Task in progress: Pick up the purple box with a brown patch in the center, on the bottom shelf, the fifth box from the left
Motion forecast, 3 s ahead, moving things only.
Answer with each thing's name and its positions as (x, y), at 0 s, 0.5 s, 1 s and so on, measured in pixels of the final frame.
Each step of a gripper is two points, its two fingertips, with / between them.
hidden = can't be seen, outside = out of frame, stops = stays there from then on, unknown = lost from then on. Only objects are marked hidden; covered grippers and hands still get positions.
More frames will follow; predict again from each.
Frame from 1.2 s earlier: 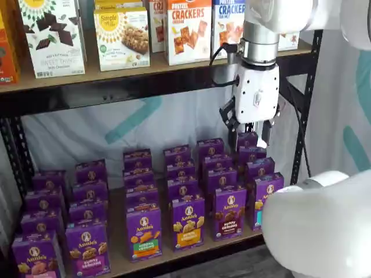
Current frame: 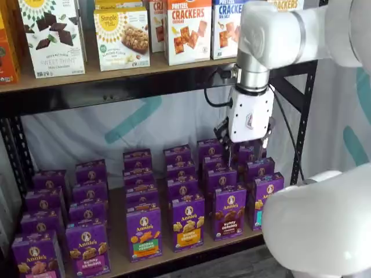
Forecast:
white gripper with black fingers: (228, 167)/(259, 161) (225, 183)/(254, 177) (224, 197)/(252, 191) (219, 207)/(245, 200) (212, 212)/(237, 205) (209, 215)/(232, 208) (212, 212)/(235, 205)

